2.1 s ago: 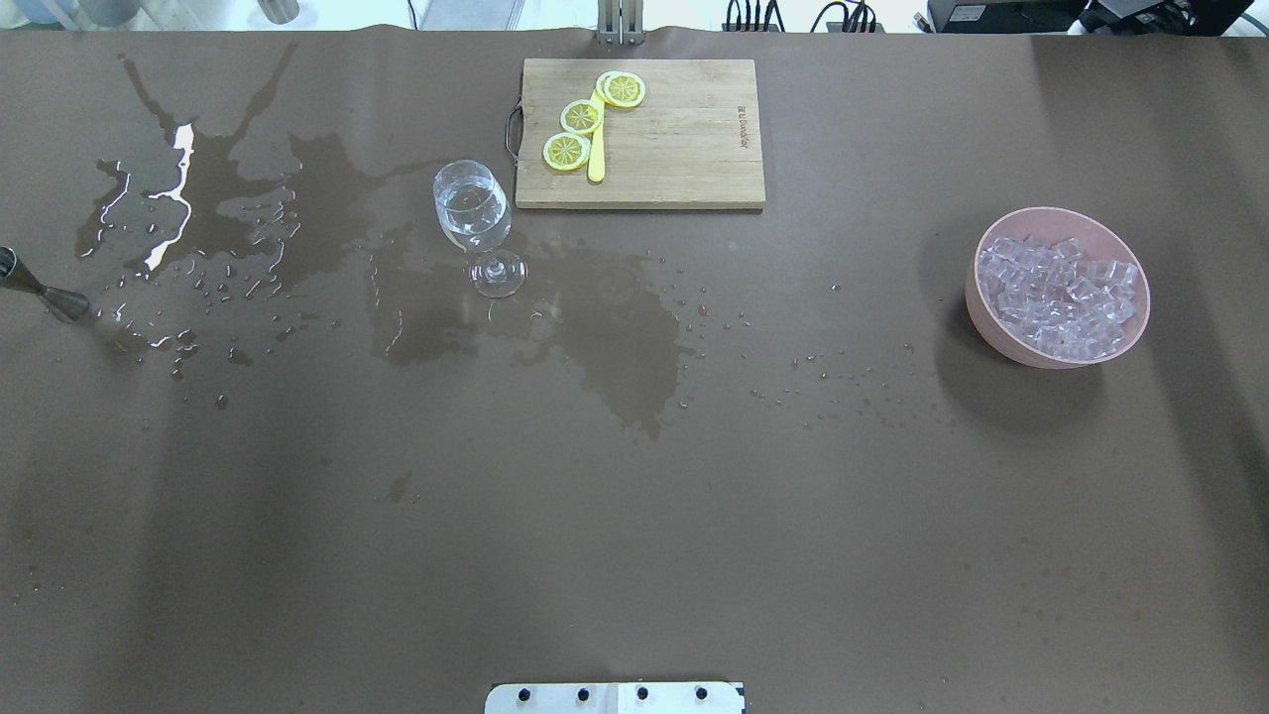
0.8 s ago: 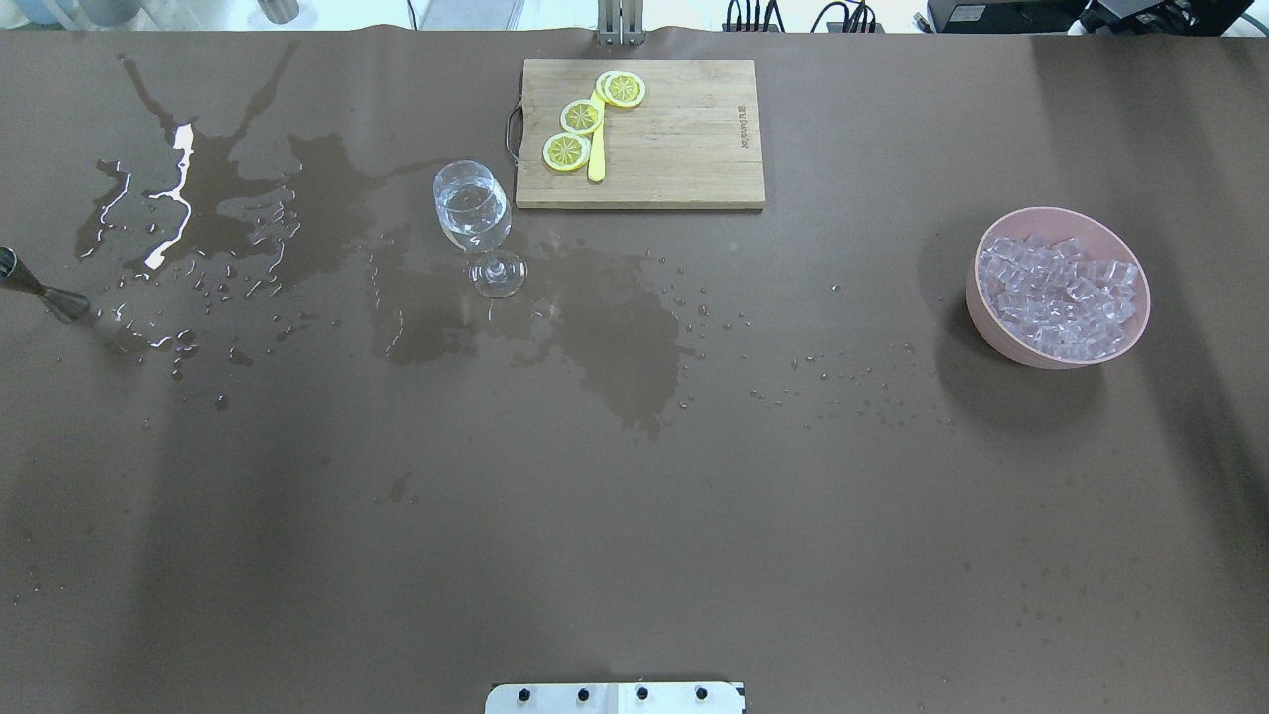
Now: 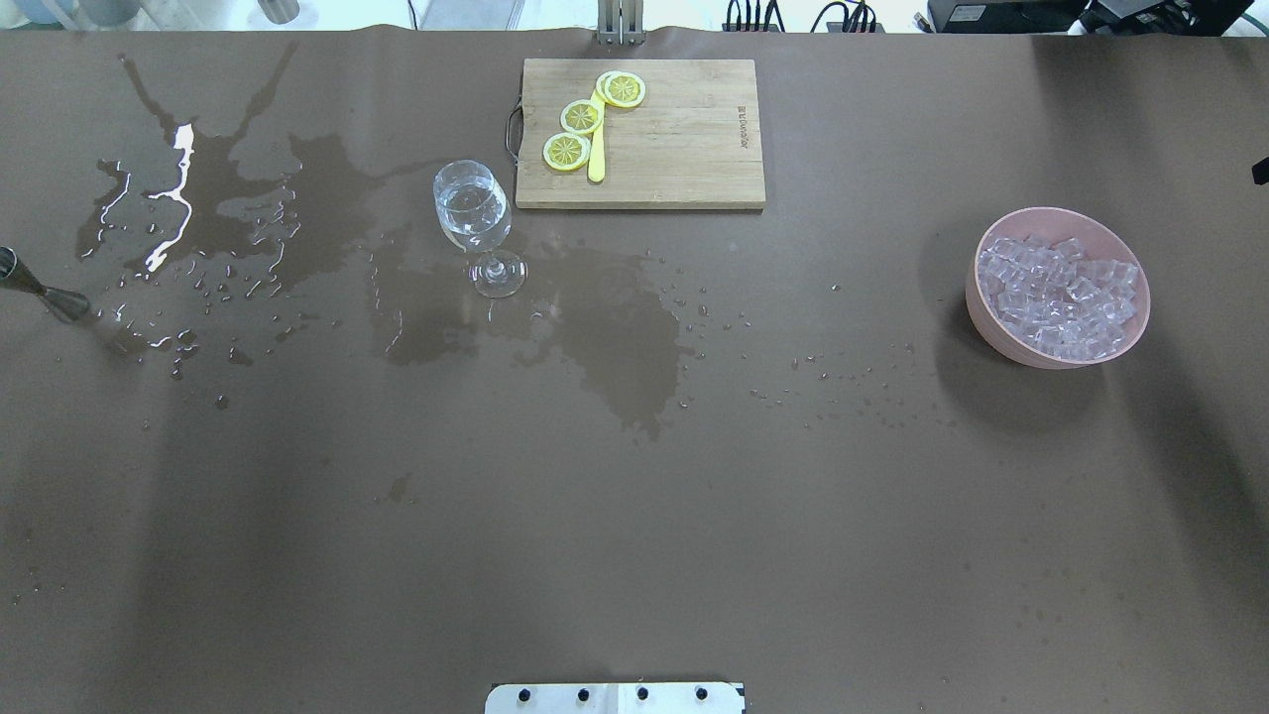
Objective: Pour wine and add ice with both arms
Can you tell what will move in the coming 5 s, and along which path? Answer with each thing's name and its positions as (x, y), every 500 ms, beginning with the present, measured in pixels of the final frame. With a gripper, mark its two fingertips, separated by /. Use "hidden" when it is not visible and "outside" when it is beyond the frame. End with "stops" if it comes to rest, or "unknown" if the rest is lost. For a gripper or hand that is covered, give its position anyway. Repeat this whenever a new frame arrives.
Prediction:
clear ice cube: (1037, 303) (1037, 303) (1037, 303) (1037, 303) (1037, 303) (1038, 306) (1042, 316) (1044, 325) (1037, 323) (1049, 308) (1072, 284)
robot's right gripper: (1256, 180)/outside (1167, 168)/(1242, 182) (1091, 175)/(1158, 189) (1034, 209)/(1092, 220) (1035, 263)/(1081, 272) (1019, 296)/(1066, 307) (1018, 319)/(1064, 330) (1022, 326)/(1053, 333) (1020, 323)/(1036, 327) (1035, 305)/(1051, 309) (1053, 282)/(1070, 287)

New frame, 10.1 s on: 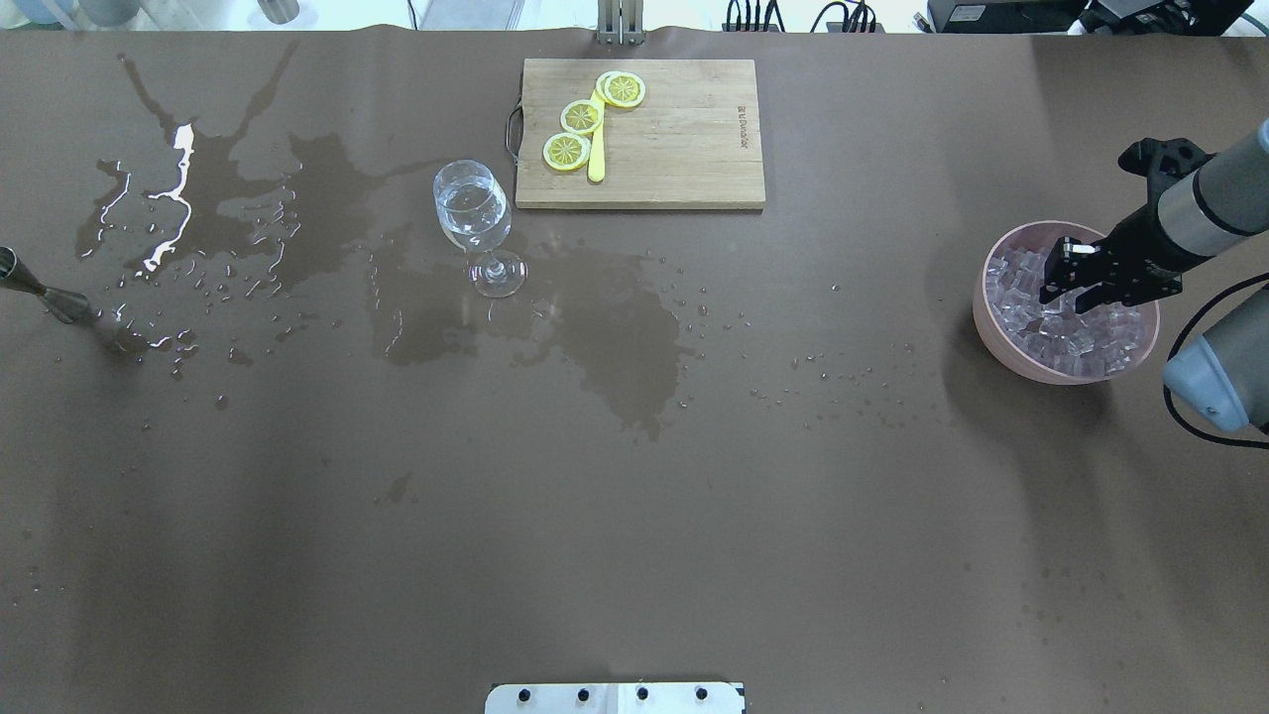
clear ice cube: (1053, 301) (1054, 308) (1054, 313) (1047, 304) (1070, 269) (1083, 230) (1095, 199) (1108, 180) (1121, 161) (1137, 146) (1153, 145)
robot's left gripper: outside outside outside outside outside outside outside/(4, 278) outside/(37, 289) outside/(54, 294) outside/(61, 286) outside/(60, 275)
robot's right gripper: (1042, 299)/(1076, 308) (1037, 307)/(1069, 315) (1040, 311)/(1060, 317) (1034, 302)/(1051, 306) (1052, 267)/(1069, 272) (1067, 225)/(1085, 231) (1087, 189)/(1105, 195) (1104, 167)/(1123, 172) (1109, 156)/(1129, 159) (1121, 146)/(1141, 149) (1142, 142)/(1163, 145)

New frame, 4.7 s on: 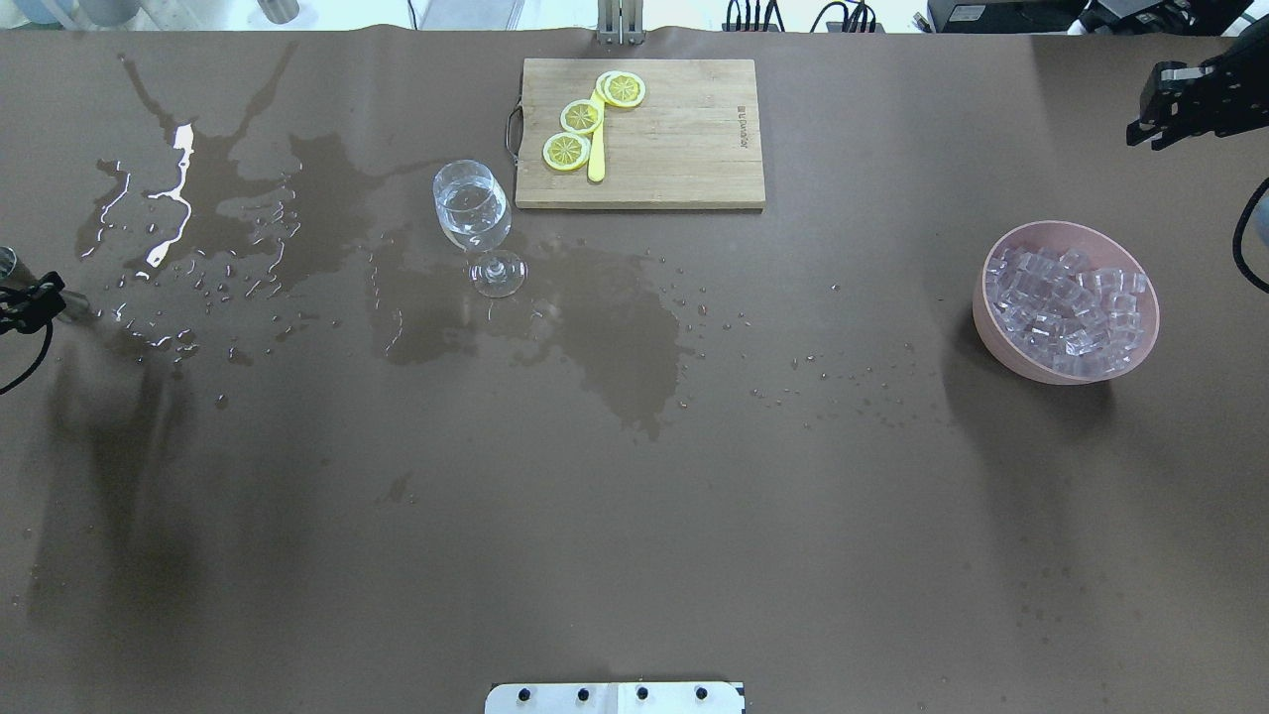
metal jigger: (38, 286) (38, 286) (38, 286) (38, 286) (38, 286) (37, 281) (28, 269) (21, 262) (14, 256) (90, 218) (184, 175)
clear ice cube: (1144, 143) (1159, 146) (1146, 145) (1112, 135) (1069, 122) (1058, 115) (1040, 115) (1012, 113) (983, 111) (952, 113) (934, 113)
robot's left gripper: outside/(58, 280) outside/(62, 275) (11, 282)/(73, 272) (19, 280)/(74, 271) (15, 276)/(59, 269) (31, 267)/(62, 262) (41, 261)/(60, 258) (34, 254)/(51, 252) (27, 240)/(46, 241) (104, 217)/(124, 221) (210, 166)/(231, 171)
robot's right gripper: (1129, 141)/(1149, 144) (1146, 144)/(1167, 147) (1142, 149)/(1163, 151) (1096, 130)/(1117, 132) (1051, 121)/(1072, 123) (1043, 114)/(1064, 116) (1025, 115)/(1047, 116) (988, 111)/(1009, 114) (961, 115)/(983, 117) (932, 116)/(954, 120) (916, 117)/(938, 121)

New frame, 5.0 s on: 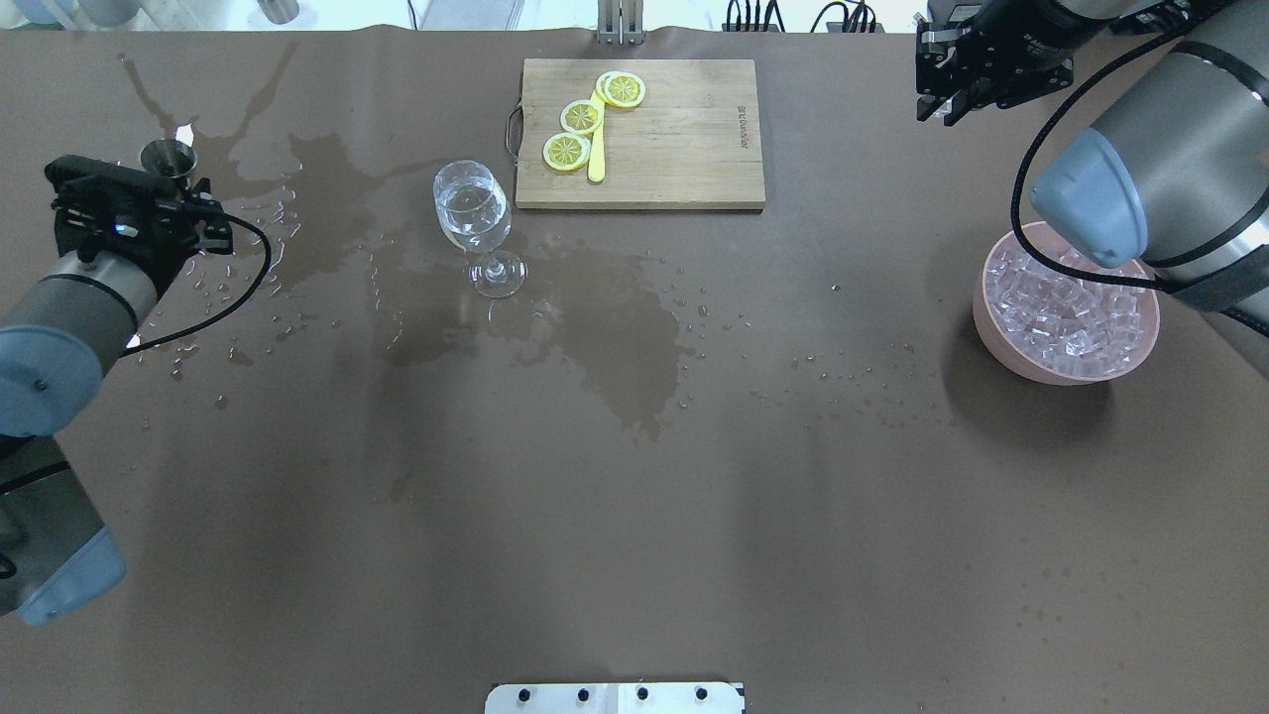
metal jigger: (178, 178) (258, 134) (286, 138) (324, 148) (348, 155) (366, 158) (369, 157) (372, 156) (375, 155) stops
clear ice cube: (936, 115) (911, 92) (875, 76) (823, 91) (791, 104) (762, 117) (740, 129) (718, 142) (693, 149) (672, 145) (665, 140)
robot's left gripper: (204, 169)/(224, 174) (258, 134)/(279, 141) (269, 138)/(290, 145) (301, 147)/(322, 155) (321, 157)/(340, 167) (347, 153)/(365, 163) (358, 151)/(376, 161) (353, 149)/(370, 159) (347, 142)/(364, 153) (353, 143)/(369, 153) (360, 148)/(376, 159)
robot's right gripper: (917, 117)/(938, 121) (895, 99)/(917, 103) (857, 82)/(879, 86) (804, 99)/(826, 104) (768, 118)/(790, 123) (746, 128)/(767, 133) (720, 143)/(741, 148) (701, 155)/(723, 160) (679, 159)/(700, 164) (657, 156)/(678, 161) (650, 153)/(672, 158)

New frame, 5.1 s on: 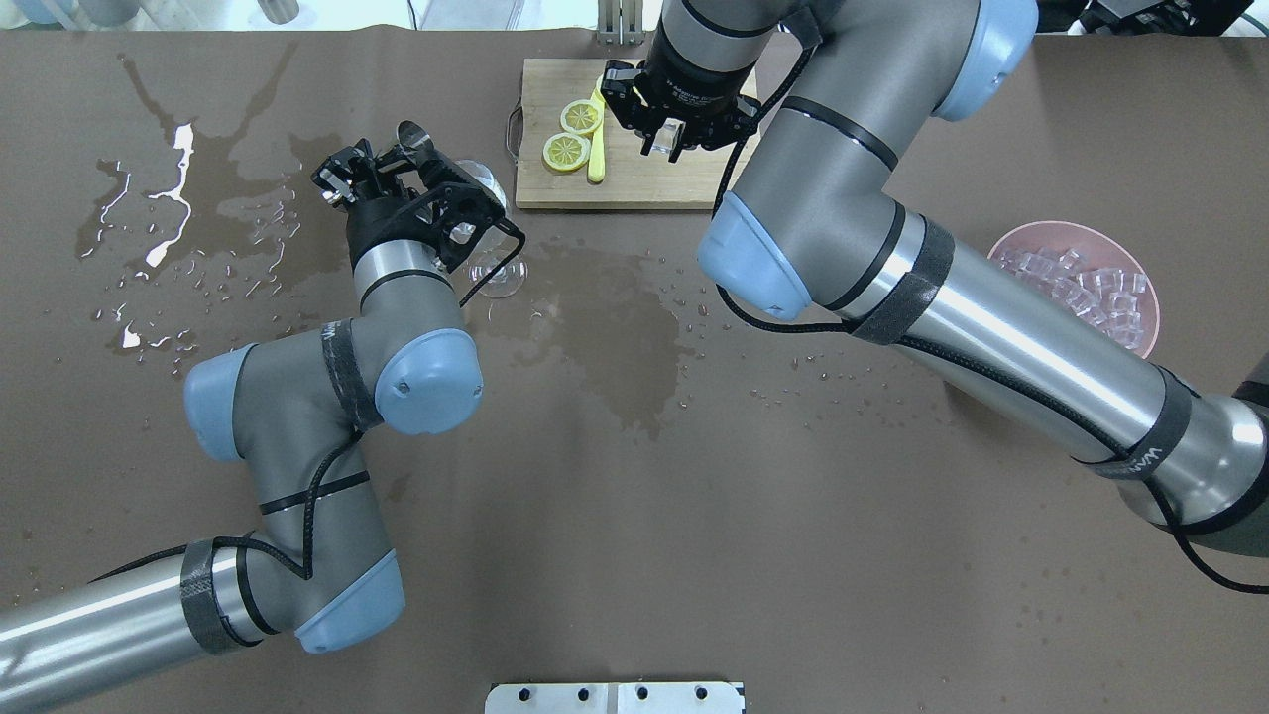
metal jigger: (383, 161) (383, 162) (382, 164) (380, 164) (379, 163) (377, 160) (378, 156) (383, 152) (352, 147) (289, 139) (163, 122)
clear ice cube: (664, 139) (661, 137) (659, 137) (658, 137) (658, 137) (658, 135) (656, 132) (654, 130) (649, 127) (639, 123) (567, 109)
robot's left gripper: (361, 147)/(377, 158) (366, 143)/(380, 156) (362, 145)/(376, 157) (359, 143)/(372, 157) (362, 142)/(374, 156) (359, 139)/(371, 153) (357, 134)/(369, 148) (363, 132)/(375, 146) (363, 128)/(377, 141) (269, 123)/(287, 135) (165, 124)/(187, 134)
robot's right gripper: (649, 153)/(671, 158) (647, 151)/(668, 156) (644, 149)/(665, 155) (644, 149)/(666, 155) (644, 148)/(665, 154) (644, 148)/(666, 153) (642, 146)/(664, 151) (639, 143)/(661, 149) (639, 143)/(661, 148) (626, 137)/(647, 143) (558, 119)/(579, 126)

